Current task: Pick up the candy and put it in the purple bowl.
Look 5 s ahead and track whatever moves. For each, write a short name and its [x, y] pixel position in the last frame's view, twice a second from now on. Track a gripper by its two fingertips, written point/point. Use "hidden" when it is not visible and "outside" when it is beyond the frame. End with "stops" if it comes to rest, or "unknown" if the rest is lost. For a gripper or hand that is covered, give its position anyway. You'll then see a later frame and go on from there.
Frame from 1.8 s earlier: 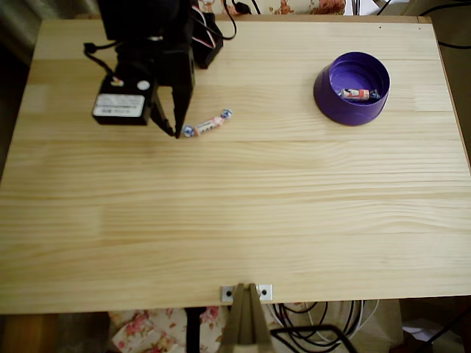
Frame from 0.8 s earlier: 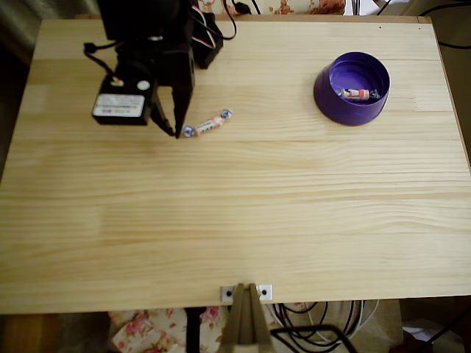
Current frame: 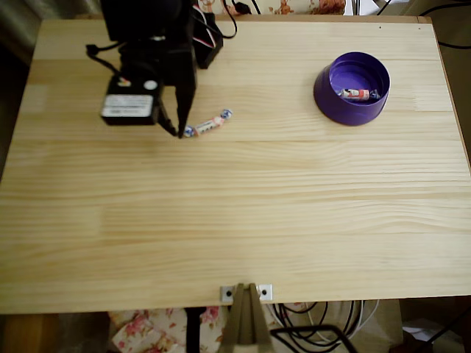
gripper: [180, 138]/[180, 138] [175, 142]/[175, 142] [174, 128]/[173, 128] [175, 123]/[174, 123] [178, 145]/[178, 145] [211, 125]/[211, 125] [199, 113]/[199, 114] [183, 108]/[172, 139] [186, 106]/[186, 144] [208, 109]/[213, 135] [209, 114]/[213, 138]

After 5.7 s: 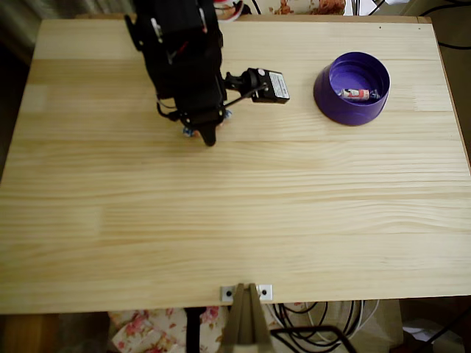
wrapped candy with blue ends: [208, 125] [207, 124] [230, 112] [268, 88] [324, 51] [374, 30] [395, 51] [372, 87] stops
gripper: [207, 124]/[209, 140] [207, 123]/[207, 129] [230, 118]/[228, 123] [260, 98]/[255, 103] [322, 56]/[318, 62] [378, 30]/[377, 36] [403, 48]/[402, 54] [388, 61]/[384, 76] [382, 62]/[382, 62] [220, 162]/[220, 162] [166, 154]/[165, 154]

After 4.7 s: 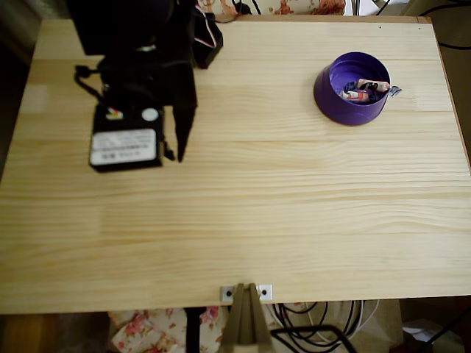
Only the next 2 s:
gripper: [178, 162]/[178, 162] [168, 149]/[168, 149] [164, 147]/[164, 147] stops

